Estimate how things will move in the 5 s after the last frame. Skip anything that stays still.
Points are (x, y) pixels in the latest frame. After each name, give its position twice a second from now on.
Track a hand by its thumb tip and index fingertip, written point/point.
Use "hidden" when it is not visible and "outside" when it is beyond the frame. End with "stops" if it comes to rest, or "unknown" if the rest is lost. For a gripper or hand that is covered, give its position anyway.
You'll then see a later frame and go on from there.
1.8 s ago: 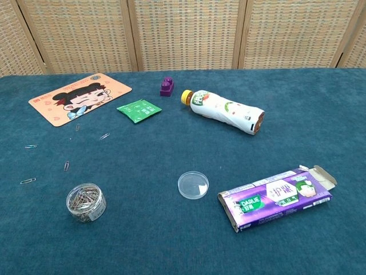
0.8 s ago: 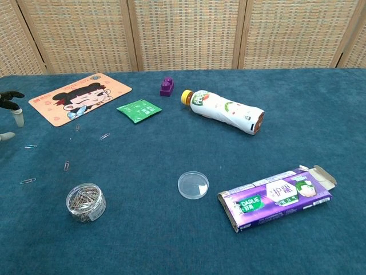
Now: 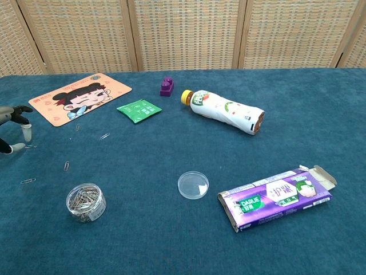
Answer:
bluish metal paper clip: (31, 147) (31, 147) (31, 147) (31, 147) (31, 146) (35, 143) (58, 131) (82, 165) (86, 182) (85, 191) (83, 197)
left robot hand: (24, 145)/(28, 140) (27, 147)/(31, 142) (30, 148)/(33, 144) (31, 148)/(33, 146) (30, 147)/(33, 145) (35, 143)/(37, 142) (56, 131)/(59, 130) (81, 166)/(86, 167) (84, 183)/(89, 183) (79, 194)/(88, 188) (68, 192)/(90, 168)

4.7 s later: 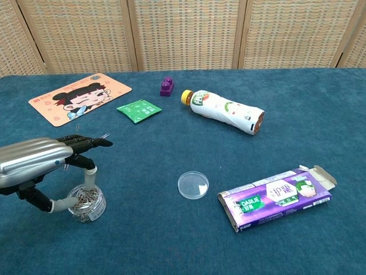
left robot hand: (77, 200)/(89, 189) (63, 187)/(90, 155) (14, 170)/(28, 149) (10, 175)/(19, 162) (9, 163)/(21, 171) (18, 161)/(29, 175) (24, 164)/(34, 179) (19, 172)/(30, 173) (13, 183)/(22, 170) (18, 184)/(23, 174) (25, 185)/(30, 177)

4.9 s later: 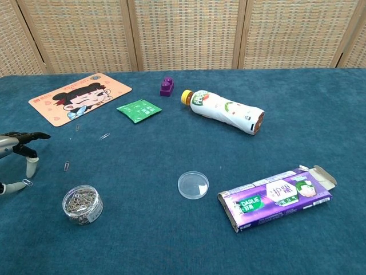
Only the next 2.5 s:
silver paper clip: (27, 182) (28, 182) (28, 183) (31, 172) (47, 167) (63, 186)
left robot hand: (25, 184)/(29, 176) (27, 185)/(31, 180) (28, 185)/(31, 181) (33, 174)/(35, 171) (49, 169)/(52, 166) (64, 188)/(67, 185)

